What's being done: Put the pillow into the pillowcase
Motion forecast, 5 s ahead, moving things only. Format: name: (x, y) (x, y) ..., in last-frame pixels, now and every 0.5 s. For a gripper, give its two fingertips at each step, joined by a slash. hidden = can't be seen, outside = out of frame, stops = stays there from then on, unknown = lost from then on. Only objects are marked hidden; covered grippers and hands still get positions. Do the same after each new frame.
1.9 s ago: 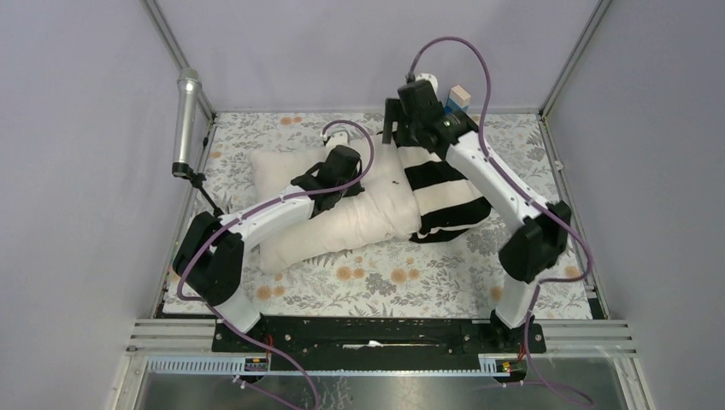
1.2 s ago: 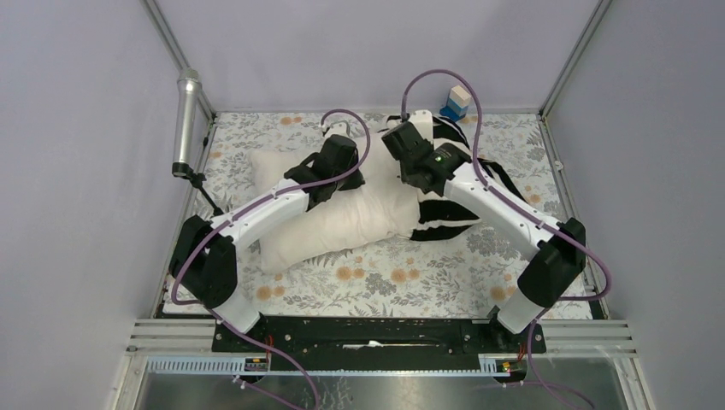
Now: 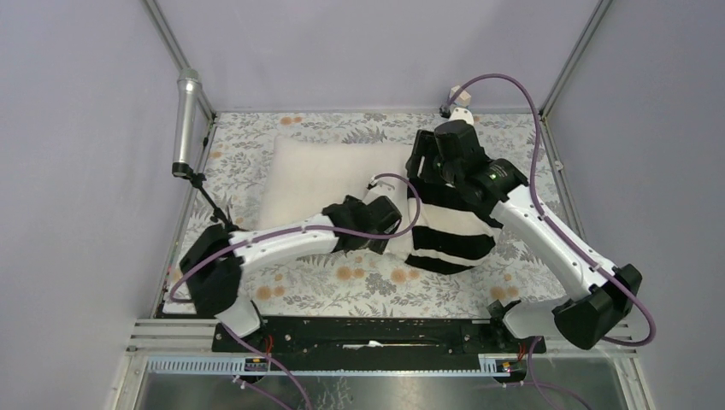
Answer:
white pillow: (342, 195) (347, 171) (348, 163) (350, 178) (340, 172) (334, 157) (339, 156) (339, 157) (337, 160) stops
black and white striped pillowcase: (455, 210) (452, 196) (454, 188) (472, 182) (463, 189) (449, 191) (451, 179) stops
robot's left gripper: (348, 227)/(374, 238) (355, 172)/(356, 172) (359, 168)/(360, 168) (372, 167)/(373, 167) (353, 125)/(354, 125) (356, 160)/(356, 160) (354, 148)/(355, 148) (354, 147)/(355, 146) (353, 165)/(354, 164) (358, 172)/(359, 172) (358, 171)/(359, 171)
robot's right gripper: (408, 164)/(432, 167) (433, 188)/(468, 193) (417, 213)/(453, 210) (442, 169)/(442, 169) (422, 113)/(422, 113) (405, 168)/(439, 168) (436, 221)/(464, 231) (470, 234)/(470, 234) (565, 139)/(565, 139) (502, 147)/(531, 165) (396, 226)/(425, 232)

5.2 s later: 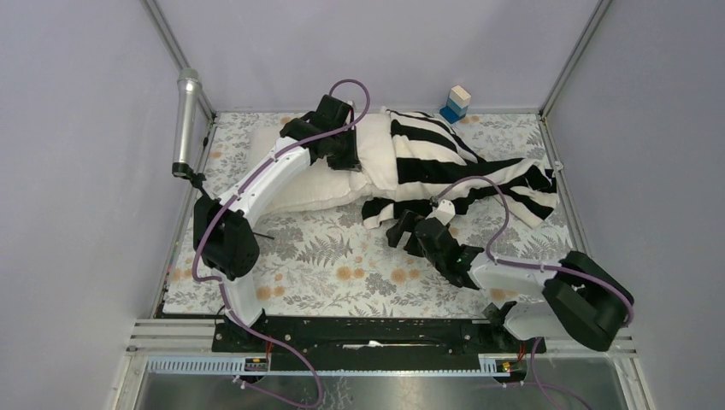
white pillow: (335, 163) (335, 162) (342, 182) (349, 207) (335, 198) (330, 194) (333, 193) (343, 191) (358, 190) stops
black and white striped pillowcase: (453, 173) (453, 172) (469, 173) (465, 173) (446, 178) (443, 175) (445, 168) (445, 165) (446, 156) (434, 148) (434, 146)
robot's left gripper: (359, 168)/(360, 168) (359, 167)/(360, 166) (372, 173)/(373, 173) (383, 154)/(384, 154) (341, 126)/(371, 117) (266, 168)/(300, 155) (283, 194)/(295, 187) (321, 195)/(322, 195) stops
robot's right gripper: (388, 231)/(414, 238) (379, 210)/(402, 220) (401, 194)/(401, 194) (414, 148)/(414, 148) (377, 142)/(377, 142) (359, 130)/(391, 126) (369, 156)/(398, 146) (356, 140)/(356, 140) (347, 175)/(378, 167) (409, 221)/(442, 218) (401, 203)/(401, 203)

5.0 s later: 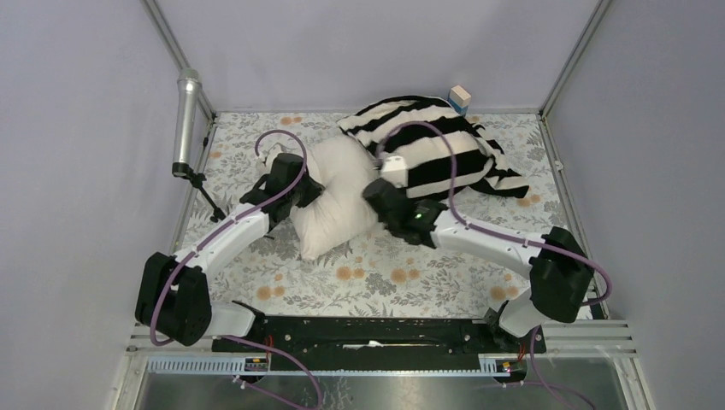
white pillow: (355, 186) (342, 206) (330, 226) (315, 223) (324, 218) (342, 215) (347, 215) (359, 214) (372, 213) stops
black and white striped pillowcase: (434, 146) (433, 156) (432, 166) (422, 181) (427, 190) (448, 197) (457, 193) (457, 178) (458, 163) (456, 161) (451, 152)
robot's left gripper: (322, 190)/(323, 189) (338, 185)/(340, 184) (341, 169)/(371, 169) (304, 165)/(340, 164) (334, 189)/(336, 188) (361, 194)/(362, 193) (361, 193)/(362, 192) (370, 180)/(371, 180) (372, 177)/(378, 174) (318, 203)/(347, 194) (321, 230)/(338, 224)
robot's right gripper: (386, 203)/(386, 203) (379, 196)/(379, 196) (380, 94)/(380, 94) (376, 132)/(376, 132) (385, 112)/(388, 112) (387, 132)/(416, 130) (412, 168)/(426, 166) (371, 142)/(371, 142) (394, 147)/(395, 147) (403, 139)/(436, 140) (447, 212)/(472, 214)

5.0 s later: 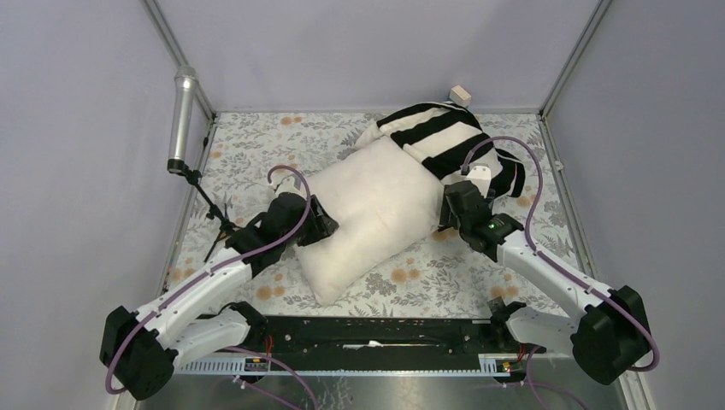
white pillow: (373, 213) (370, 210) (369, 204) (372, 201) (375, 198) (377, 192) (375, 187) (377, 185) (373, 187) (369, 189) (364, 187)
black and white striped pillowcase: (451, 152) (450, 150) (452, 151) (471, 158) (490, 166) (478, 154) (476, 150) (472, 144) (465, 143) (458, 144) (451, 144)
robot's left gripper: (322, 230)/(336, 224) (325, 216)/(325, 216) (325, 210)/(325, 210) (342, 175)/(342, 175) (347, 168)/(349, 167) (324, 131)/(356, 126) (341, 168)/(352, 169) (347, 163)/(349, 163) (346, 166)/(348, 166) (362, 169)/(364, 170) (351, 153)/(353, 153)
robot's right gripper: (448, 211)/(473, 213) (459, 192)/(470, 194) (459, 177)/(459, 177) (417, 188)/(417, 188) (420, 110)/(420, 110) (388, 128)/(388, 128) (389, 115)/(401, 116) (413, 154)/(449, 154) (426, 156)/(448, 158) (361, 131)/(361, 131) (363, 110)/(388, 112)

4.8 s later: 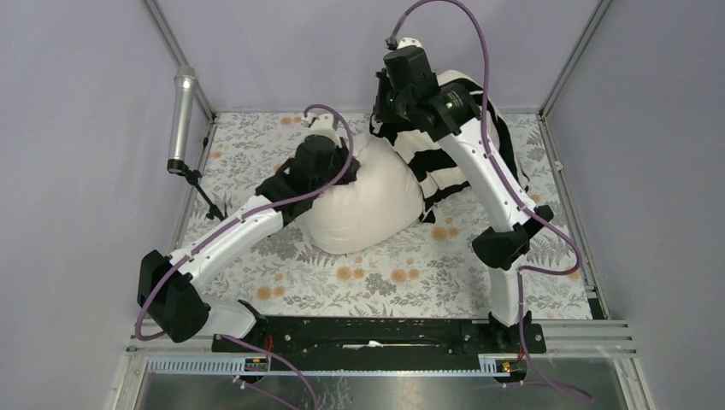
white pillow: (367, 190) (358, 184) (362, 191) (362, 192) (356, 194) (352, 203) (358, 200) (362, 196) (366, 191) (371, 188) (368, 206)
black and white striped pillowcase: (453, 144) (446, 143) (444, 135) (443, 134) (437, 134) (445, 161) (445, 162) (444, 162) (443, 162) (458, 181) (480, 194)
robot's left gripper: (357, 164)/(359, 164) (340, 143)/(341, 142) (334, 156)/(336, 155) (332, 157)/(333, 156) (330, 161)/(332, 160) (318, 157)/(345, 146) (314, 206)/(346, 203) (336, 228)/(339, 227) (337, 224)/(338, 224) (348, 194)/(350, 193) (348, 173)/(378, 170)
robot's right gripper: (375, 110)/(375, 110) (369, 120)/(404, 120) (398, 169)/(427, 165) (419, 156)/(441, 155) (365, 163)/(365, 163) (391, 169)/(391, 169) (377, 170)/(408, 169) (400, 216)/(431, 213) (412, 209)/(414, 209) (383, 191)/(383, 191) (394, 126)/(394, 126)

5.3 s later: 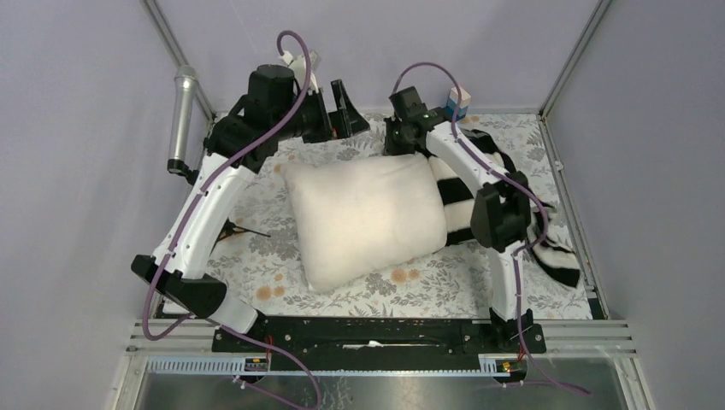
white pillow: (366, 216) (367, 215) (368, 215) (369, 216) (372, 212) (375, 205) (374, 204) (372, 205) (363, 212) (358, 195) (360, 178)
black and white striped pillowcase: (492, 200) (486, 191) (483, 189) (487, 191) (472, 177) (444, 153) (443, 151) (448, 159) (480, 212) (479, 200) (479, 202)
robot's left gripper: (338, 130)/(368, 125) (303, 211)/(333, 203) (318, 200)/(326, 197) (324, 198)/(324, 198) (329, 196)/(330, 196) (324, 195)/(324, 195) (322, 195)/(323, 194) (320, 194)/(320, 193) (322, 184)/(325, 182) (324, 190)/(354, 185) (375, 208)/(375, 208)
robot's right gripper: (385, 157)/(385, 157) (368, 104)/(394, 107) (414, 154)/(438, 154) (433, 147)/(434, 147) (360, 164)/(360, 164) (400, 167)/(427, 165) (441, 184)/(458, 184) (429, 176)/(429, 176) (414, 231)/(414, 231) (407, 200)/(407, 200) (408, 215)/(408, 215)

